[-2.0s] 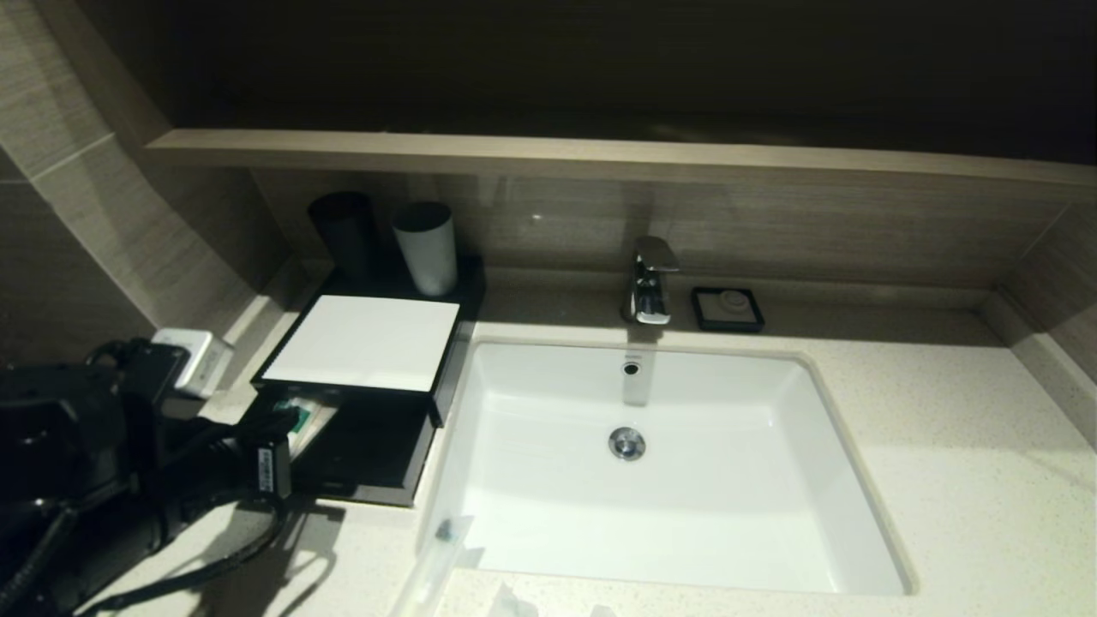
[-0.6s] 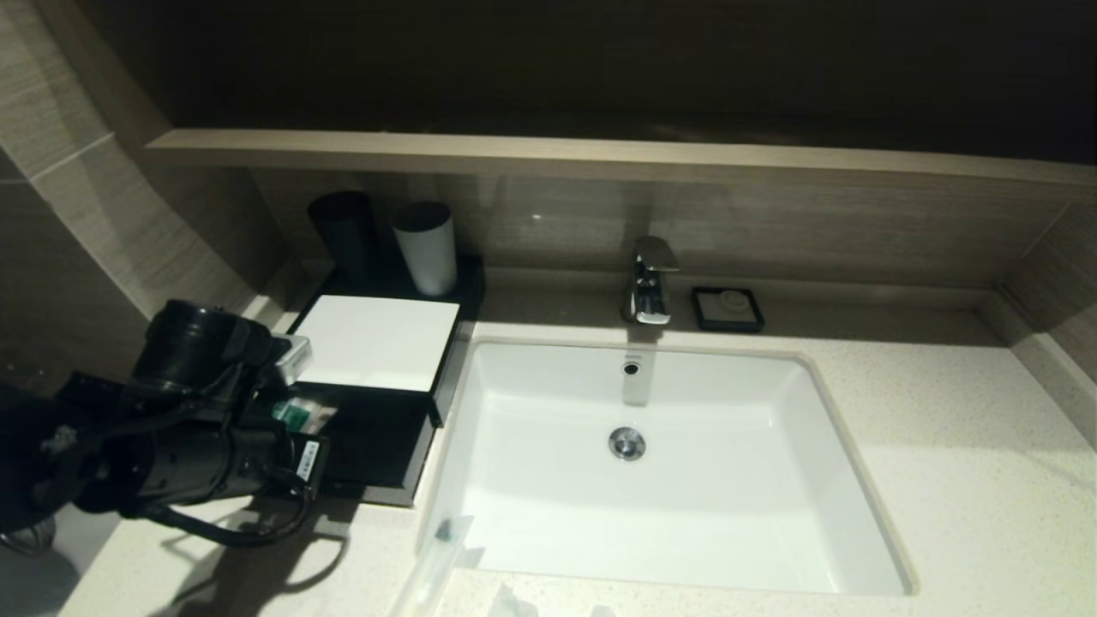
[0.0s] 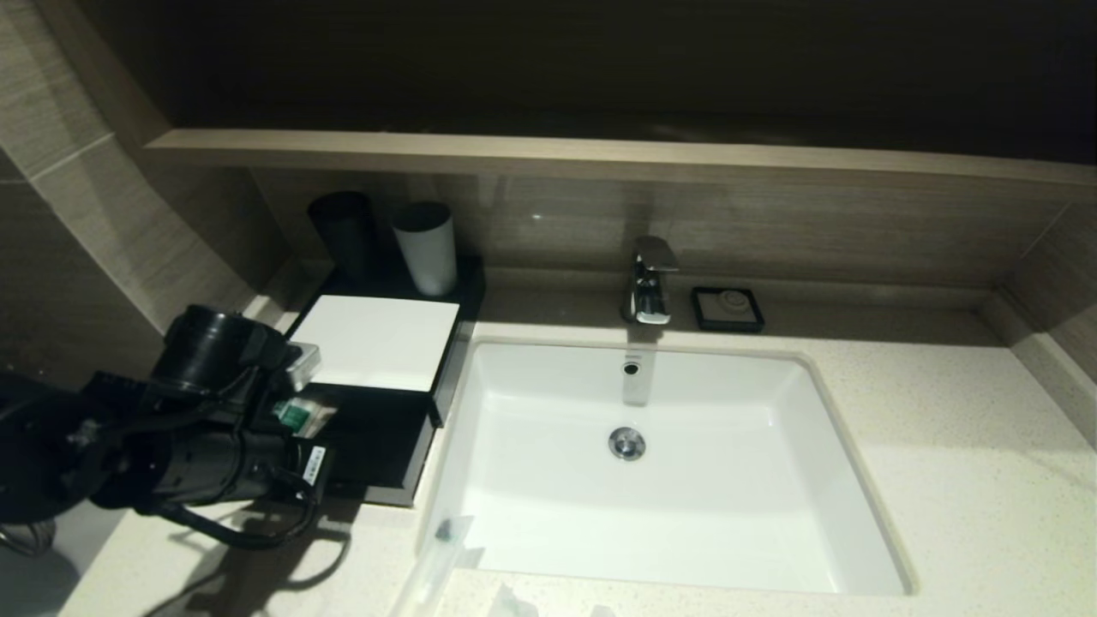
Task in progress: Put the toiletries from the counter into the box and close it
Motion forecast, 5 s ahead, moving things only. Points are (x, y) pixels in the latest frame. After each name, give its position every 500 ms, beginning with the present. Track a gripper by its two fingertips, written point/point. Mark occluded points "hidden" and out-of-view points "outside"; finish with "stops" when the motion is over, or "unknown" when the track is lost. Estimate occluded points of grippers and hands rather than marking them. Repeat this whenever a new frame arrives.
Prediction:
black box drawer: (339, 427) (337, 432) (331, 444) (326, 452) (321, 459) stops
white toiletry packet with green label: (291, 420) (288, 426) (281, 439) (278, 446) (274, 454) (274, 454) (274, 454) (274, 454) (274, 454) (274, 454) hidden
robot's left gripper: (311, 466)/(314, 466) (307, 479)/(309, 479) (299, 498)/(301, 498) (288, 515)/(291, 516) (285, 511)/(287, 512) (284, 456)/(286, 456) (305, 471)/(307, 472) (295, 521)/(298, 523) (310, 512)/(313, 514) (358, 525)/(360, 526) (384, 561)/(386, 563)

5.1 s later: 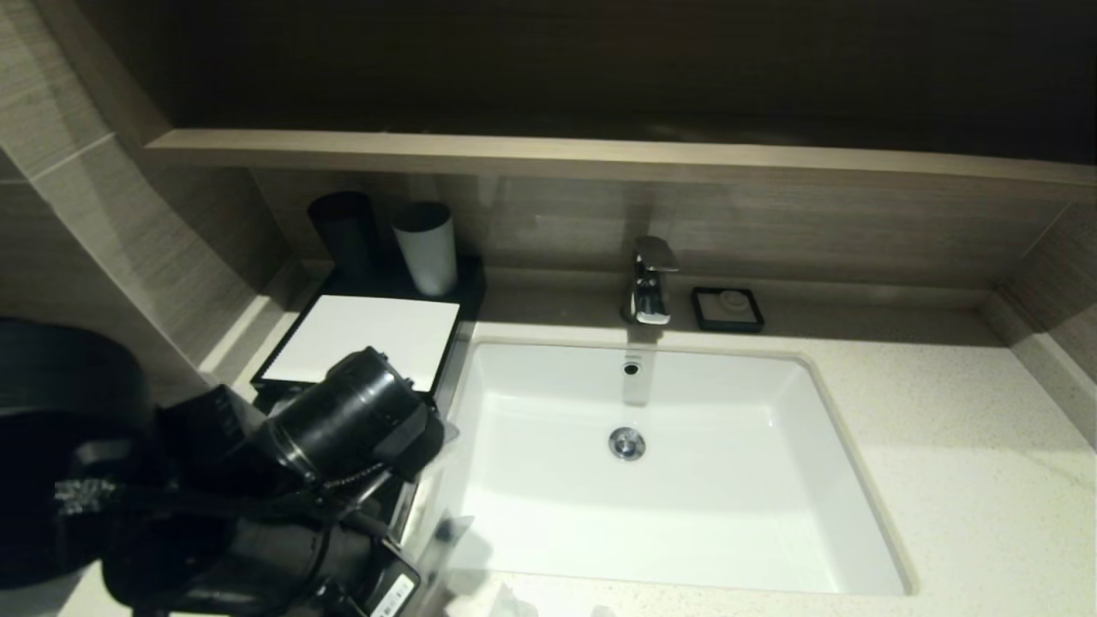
robot's left gripper: (387, 570)/(390, 572) (394, 590)/(396, 593) (381, 615)/outside outside outside outside outside outside outside outside (352, 610)/outside

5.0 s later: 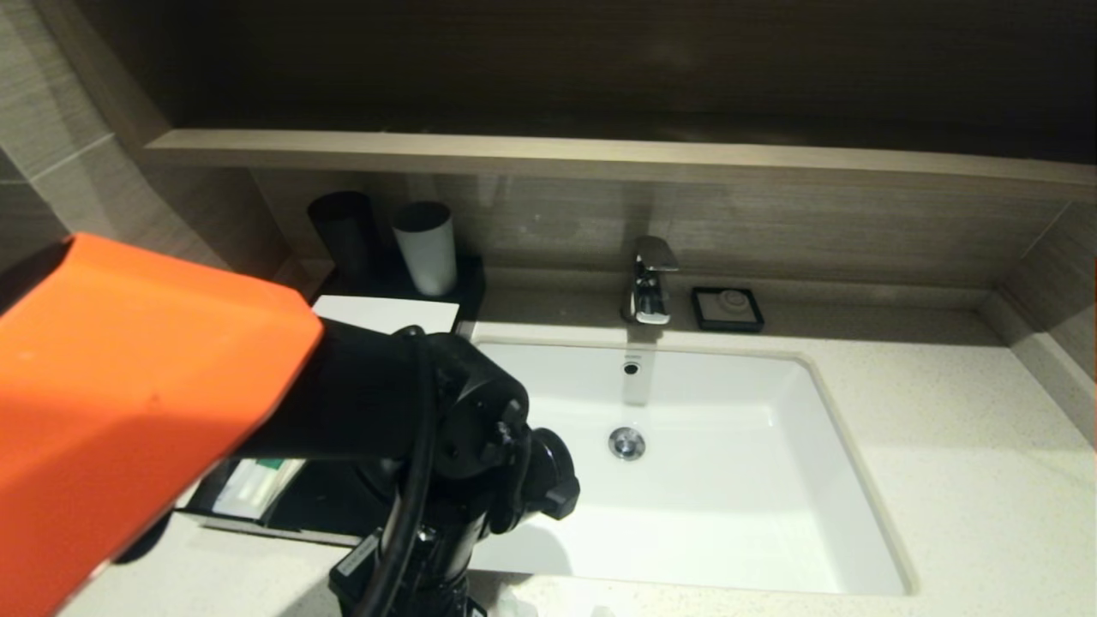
robot's left gripper: (352, 610)/outside (353, 610)/outside (348, 607)/outside (349, 605)/outside (352, 604)/outside outside outside outside outside (367, 614)/outside (363, 608)/outside

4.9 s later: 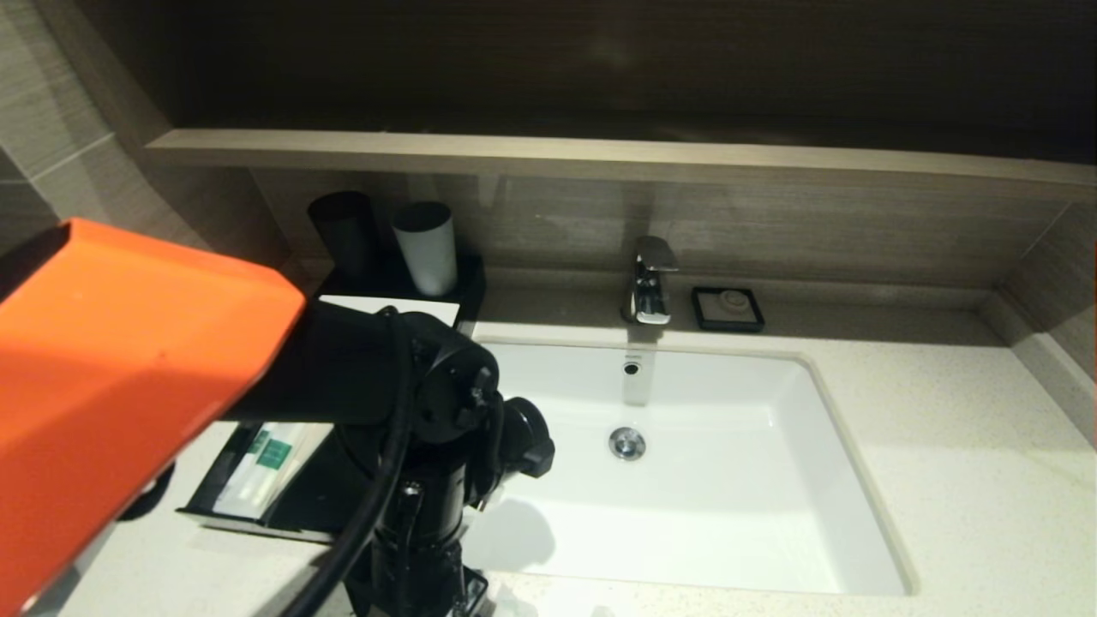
robot's left gripper: (363, 607)/outside (362, 604)/outside (360, 602)/outside (359, 603)/outside (356, 605)/outside (374, 601)/outside (373, 601)/outside (378, 609)/outside outside outside (401, 608)/(403, 609)

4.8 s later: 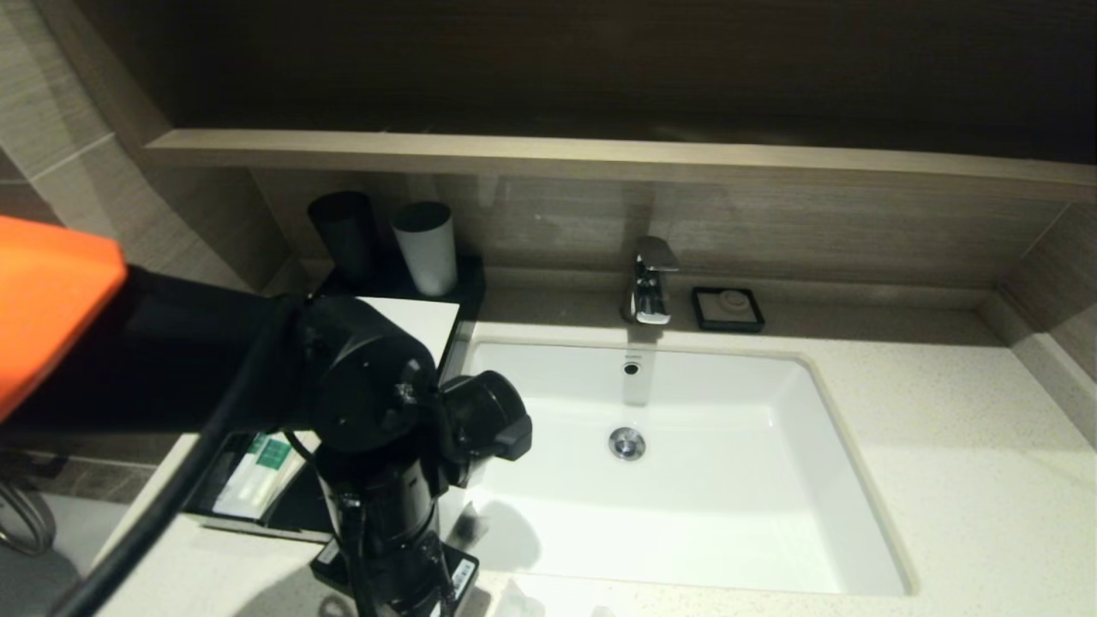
robot's left gripper: outside (374, 584)/(377, 586) (364, 587)/(367, 589) (371, 607)/(373, 608) (404, 615)/outside outside outside outside (376, 614)/outside (374, 609)/outside (376, 607)/outside

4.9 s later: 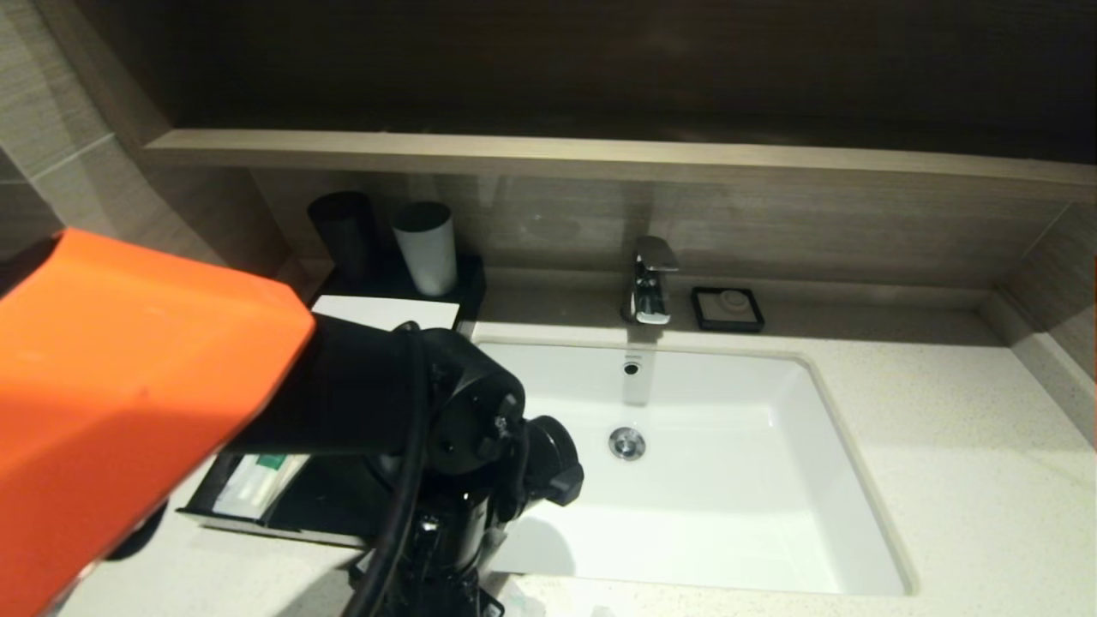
long translucent toiletry packet: (463, 571) (463, 571) (463, 571) (463, 571) (465, 573) (468, 577) (457, 571) (446, 564) (427, 553) (389, 529) (334, 506)
robot's left gripper: (375, 607)/outside (384, 605)/outside (385, 605)/outside (385, 605)/outside (391, 612)/outside outside outside outside (399, 603)/(401, 605) (363, 580)/(366, 582) (303, 542)/(306, 543)

